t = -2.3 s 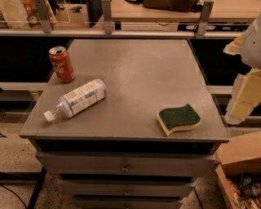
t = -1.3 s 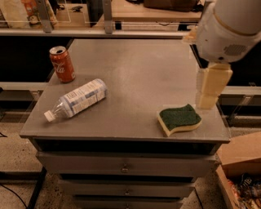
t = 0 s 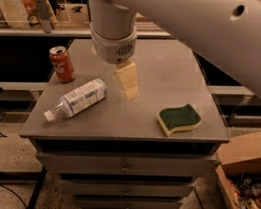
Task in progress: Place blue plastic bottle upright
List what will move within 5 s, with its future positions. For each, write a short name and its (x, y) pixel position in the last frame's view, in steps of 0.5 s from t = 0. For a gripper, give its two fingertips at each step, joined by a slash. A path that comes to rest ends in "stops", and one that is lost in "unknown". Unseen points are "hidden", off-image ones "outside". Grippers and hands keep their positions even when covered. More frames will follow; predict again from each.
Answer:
clear plastic bottle with blue and white label: (79, 100) (79, 100) (79, 100) (79, 100) (79, 100) (79, 100) (79, 100) (79, 101) (79, 100) (79, 95) (81, 78)
robot gripper with yellow fingers: (133, 101)/(94, 52) (127, 102)/(88, 57) (120, 104)/(83, 63) (110, 107)/(75, 70) (99, 112)/(68, 77) (92, 117)/(65, 81) (85, 120)/(64, 85) (81, 117)/(67, 94) (79, 116)/(69, 96) (79, 110)/(69, 91) (81, 95)/(72, 75)

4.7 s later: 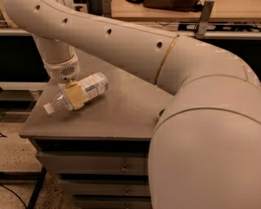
clear plastic bottle with blue and white label: (79, 93) (82, 74) (86, 62) (92, 65) (96, 63) (97, 62) (98, 62) (97, 64) (96, 66) (95, 67) (94, 68)
robot gripper with yellow fingers: (79, 109)/(69, 89) (82, 91)/(74, 71) (85, 79)/(79, 58) (90, 81)/(80, 56) (92, 78)/(83, 53) (91, 75)/(84, 51) (91, 74)/(86, 50) (88, 74)/(86, 51) (85, 73)/(86, 52) (83, 72)/(86, 53) (82, 72)/(86, 54)

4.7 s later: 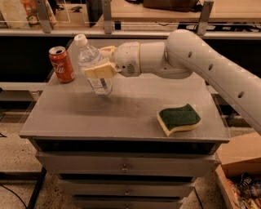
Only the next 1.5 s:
clear plastic bottle with blue and white label: (95, 67) (94, 69) (94, 71) (96, 73)
robot gripper with yellow fingers: (83, 72)/(86, 53) (82, 73)/(86, 54) (83, 74)/(87, 56) (86, 76)/(91, 59)

